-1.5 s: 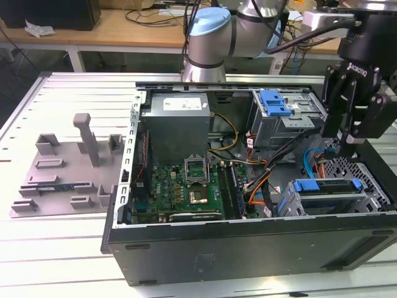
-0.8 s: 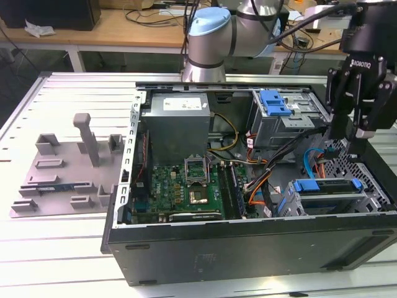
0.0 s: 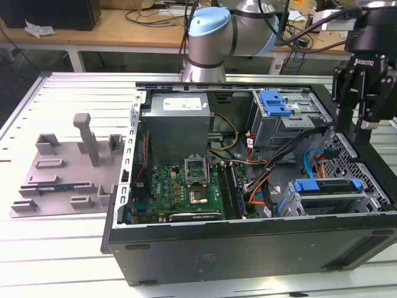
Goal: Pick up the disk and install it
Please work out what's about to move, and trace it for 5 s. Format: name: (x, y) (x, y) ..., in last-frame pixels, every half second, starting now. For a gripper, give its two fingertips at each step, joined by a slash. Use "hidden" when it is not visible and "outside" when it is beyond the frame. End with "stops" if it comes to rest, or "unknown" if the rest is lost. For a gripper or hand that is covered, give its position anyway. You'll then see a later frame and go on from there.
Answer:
gripper: (344, 132)/(361, 142) (341, 135)/(356, 145) (335, 139)/(348, 148) (332, 137)/(345, 146) (330, 139)/(344, 147) (330, 141)/(344, 149) (331, 142)/(344, 150) (330, 142)/(344, 150) (328, 143)/(342, 151) stops

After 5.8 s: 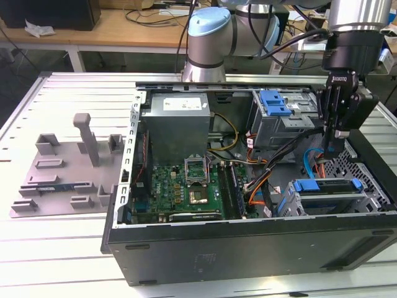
gripper: (331, 148)/(337, 151) (332, 148)/(337, 151) (330, 149)/(335, 152) (330, 150)/(335, 152) (330, 150)/(335, 153) (333, 151)/(335, 152) (334, 151)/(336, 152) (336, 151)/(338, 152) (337, 153)/(339, 155) (337, 155)/(339, 156) (340, 159)/(342, 161)

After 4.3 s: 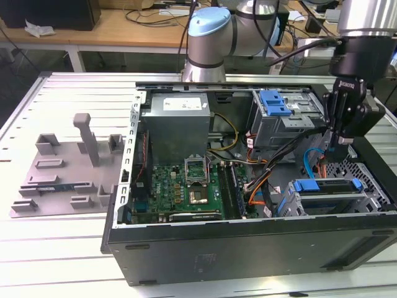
gripper: (337, 155)/(339, 156) (338, 155)/(340, 157) (341, 161)/(343, 163) (340, 160)/(342, 163) (340, 160)/(342, 163) (341, 160)/(343, 163) (341, 158)/(343, 161) (342, 159)/(343, 162) (342, 159)/(344, 162) (343, 159)/(344, 162) (345, 161)/(347, 164)

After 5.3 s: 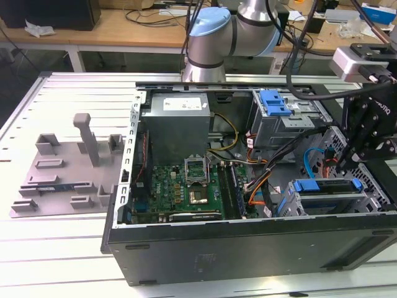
gripper: (346, 163)/(348, 166) (348, 165)/(350, 168) (349, 166)/(351, 170) (349, 167)/(351, 170) (350, 168)/(352, 172) (350, 169)/(352, 172) stops

